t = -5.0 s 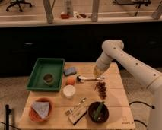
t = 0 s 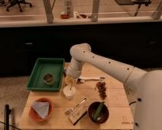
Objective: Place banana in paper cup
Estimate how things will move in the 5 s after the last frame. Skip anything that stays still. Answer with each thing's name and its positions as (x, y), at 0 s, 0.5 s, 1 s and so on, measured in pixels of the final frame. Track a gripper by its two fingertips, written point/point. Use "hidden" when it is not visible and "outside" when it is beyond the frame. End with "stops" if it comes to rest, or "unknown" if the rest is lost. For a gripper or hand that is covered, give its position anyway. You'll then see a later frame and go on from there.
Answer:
yellow banana: (70, 81) (70, 85) (69, 88) (69, 89) stops
robot gripper: (67, 84)/(73, 85) (66, 88)/(72, 89) (65, 90)/(72, 91) (65, 91)/(72, 92) (61, 88)/(76, 90) (59, 86)/(79, 88) (59, 83)/(79, 86) (60, 81)/(79, 84) stops

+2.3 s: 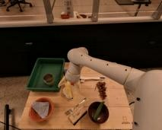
robot gripper: (59, 87)/(79, 88) (59, 84)/(79, 87) (60, 82)/(79, 85) (60, 81)/(79, 84) stops

